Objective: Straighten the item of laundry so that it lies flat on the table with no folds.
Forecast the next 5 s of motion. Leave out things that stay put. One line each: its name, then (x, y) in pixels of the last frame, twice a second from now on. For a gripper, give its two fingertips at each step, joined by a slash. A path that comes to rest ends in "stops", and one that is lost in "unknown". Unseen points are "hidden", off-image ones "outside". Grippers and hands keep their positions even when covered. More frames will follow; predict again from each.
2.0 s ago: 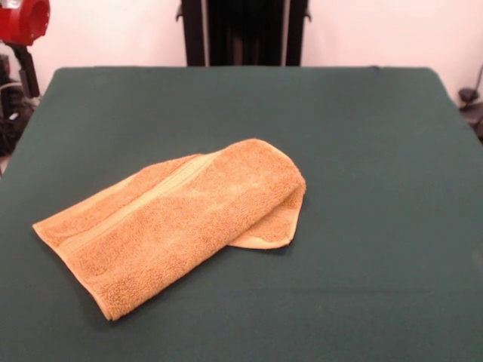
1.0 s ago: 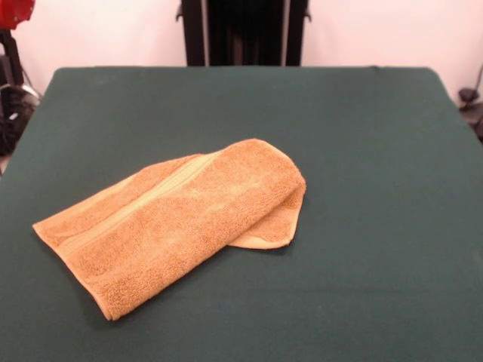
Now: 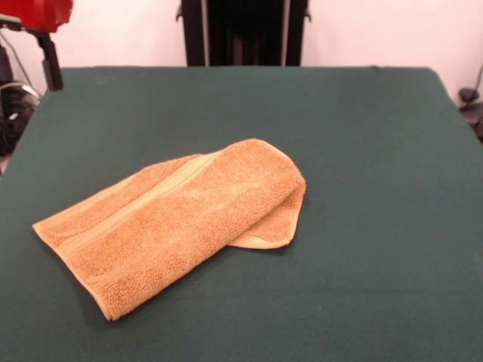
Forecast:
robot gripper: (5, 81)/(56, 90) (35, 87)/(87, 95) (81, 93)/(135, 99) (150, 99)/(206, 102) (199, 100)/(255, 101) (161, 95)/(217, 97) (114, 85)/(171, 89) (78, 74)/(135, 79) (76, 74)/(133, 79) (74, 71)/(131, 77) (64, 55)/(119, 61)

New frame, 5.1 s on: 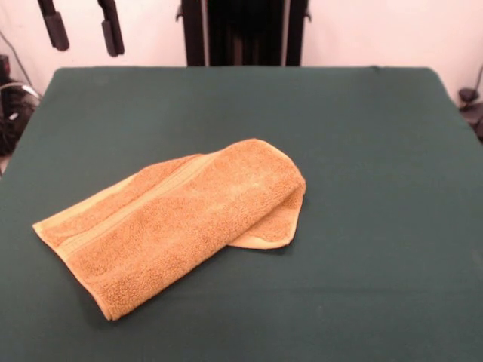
robot gripper: (62, 50)/(116, 55) (57, 34)/(109, 39) (36, 63)/(91, 69) (37, 128)/(90, 137) (54, 157)/(106, 165) (63, 168)/(118, 176) (80, 179)/(138, 186) (89, 188)/(148, 196) (79, 190)/(137, 199) (57, 198)/(113, 207) (57, 200)/(111, 209)

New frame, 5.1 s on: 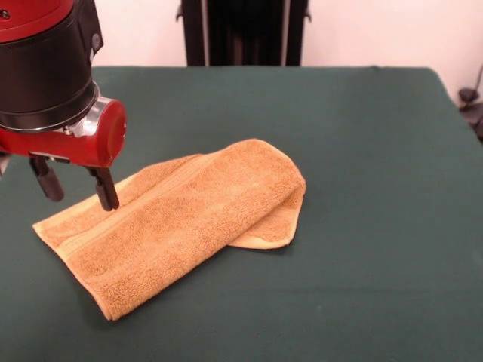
robot gripper: (57, 200)/(111, 209) (60, 201)/(115, 210) (78, 204)/(135, 212) (87, 205)/(143, 214) (86, 212)/(142, 220) (83, 240)/(135, 248) (99, 262)/(147, 270) (110, 273)/(156, 280) (115, 280)/(160, 287) stops

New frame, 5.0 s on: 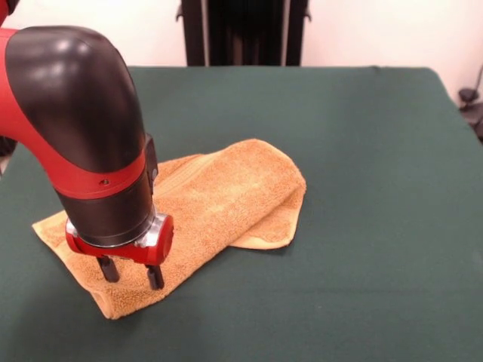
robot gripper: (112, 281)/(157, 288) (110, 283)/(155, 290) (107, 286)/(152, 294) (107, 287)/(152, 295) (107, 287)/(152, 295) (106, 279)/(150, 287) (100, 274)/(144, 282) (98, 272)/(141, 280) stops

